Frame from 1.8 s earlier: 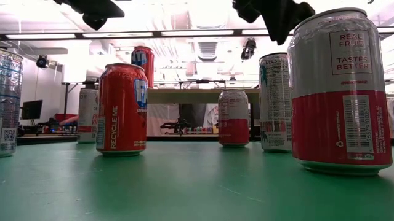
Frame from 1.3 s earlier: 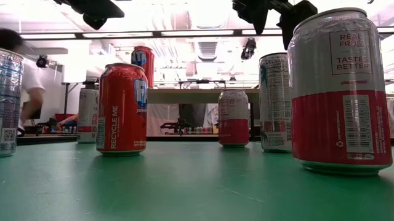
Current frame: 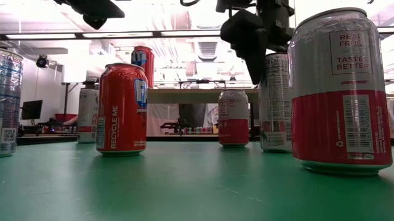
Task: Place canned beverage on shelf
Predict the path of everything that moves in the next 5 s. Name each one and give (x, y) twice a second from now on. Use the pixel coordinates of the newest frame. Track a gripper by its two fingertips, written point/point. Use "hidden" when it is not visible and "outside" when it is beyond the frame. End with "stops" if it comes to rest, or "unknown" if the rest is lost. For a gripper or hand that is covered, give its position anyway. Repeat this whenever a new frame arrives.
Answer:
slim white Celsius can: (276, 103) (264, 89) (222, 42) (203, 18) (208, 20) (210, 19) (213, 22) (211, 23) (209, 25) (206, 29) (195, 44)
robot's left gripper: (123, 16)/(123, 16) (124, 15)/(124, 15) outside outside outside (177, 3)/outside (198, 19)/(202, 13) (210, 28)/(217, 22) (211, 29)/(219, 25) (192, 36)/(204, 31) (182, 50)/(196, 45)
robot's right gripper: (261, 80)/(288, 89) (257, 76)/(276, 83) (214, 15)/(223, 31) outside/(205, 8) (209, 12)/(212, 21) (211, 4)/(212, 15) (215, 6)/(217, 17) (218, 7)/(221, 19) (215, 5)/(220, 20) outside/(222, 5) outside

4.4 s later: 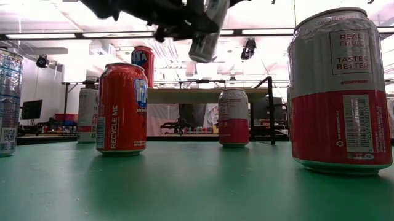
slim white Celsius can: (208, 26) (197, 41) (189, 52) (186, 57) (185, 60) (185, 61) (185, 61) (184, 61) (183, 61) stops
robot's left gripper: (199, 34)/(210, 29) (183, 50)/(196, 45) (181, 59)/(195, 54) (178, 62)/(192, 57) (177, 64)/(191, 60) (177, 65)/(191, 61) (175, 67)/(192, 61) (175, 65)/(192, 60) (173, 57)/(190, 52) (171, 53)/(188, 47) (169, 48)/(186, 42)
robot's right gripper: outside/(220, 10) outside outside/(222, 1) outside/(220, 0) outside/(220, 0) outside/(220, 0) outside/(220, 0) outside/(220, 3) outside/(219, 4) outside/(219, 9) (208, 19)/(216, 33)

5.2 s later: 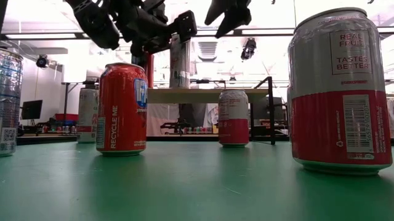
slim white Celsius can: (180, 62) (180, 62) (180, 62) (180, 62) (181, 63) (183, 64) (184, 65) stops
robot's left gripper: (170, 44)/(186, 38) (170, 21)/(188, 16) outside outside outside outside outside outside stops
robot's right gripper: (207, 25)/(216, 38) (205, 24)/(214, 37) (193, 31)/(203, 44) (164, 43)/(169, 47) (176, 60)/(176, 60) (177, 62)/(177, 62) (182, 67)/(182, 67) (187, 76)/(187, 76) (189, 76)/(189, 76) (189, 77)/(189, 77) (187, 72)/(187, 72)

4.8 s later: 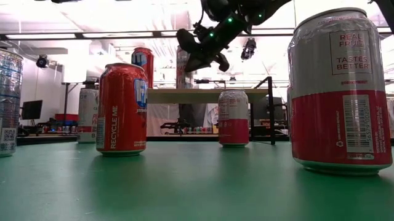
robot's left gripper: outside outside outside outside outside outside outside outside outside (116, 0)/outside (123, 11)/(122, 10)
robot's right gripper: (186, 72)/(186, 72) (185, 72)/(185, 72) (184, 81)/(185, 81) (186, 81)/(186, 81) (186, 81)/(187, 81) (185, 79)/(185, 79) (184, 75)/(184, 75) (181, 78)/(181, 78) (180, 45)/(180, 45) (193, 8)/(193, 8) (218, 10)/(218, 10)

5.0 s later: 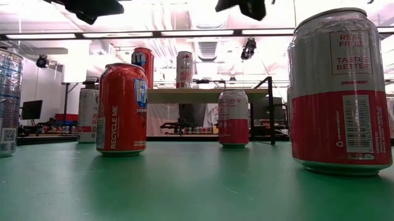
robot's left gripper: (123, 11)/(122, 10) outside outside outside outside outside outside outside outside outside outside
robot's right gripper: (218, 10)/(218, 10) (245, 10)/(245, 10) (250, 8)/(250, 8) (258, 22)/(258, 22) (263, 17)/(263, 17) (248, 27)/(248, 27) (244, 39)/(244, 39) (301, 35)/(301, 35) (298, 24)/(298, 24) (326, 19)/(326, 19) (387, 19)/(387, 19)

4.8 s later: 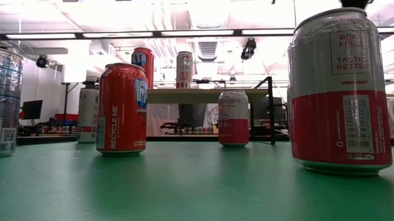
pink and white Spindrift can: hidden hidden hidden hidden hidden hidden hidden hidden hidden (308, 25) (276, 17)
robot's right gripper: (357, 19)/(357, 19) outside outside outside outside outside outside outside outside (340, 15)/(360, 26) (256, 7)/(260, 21)

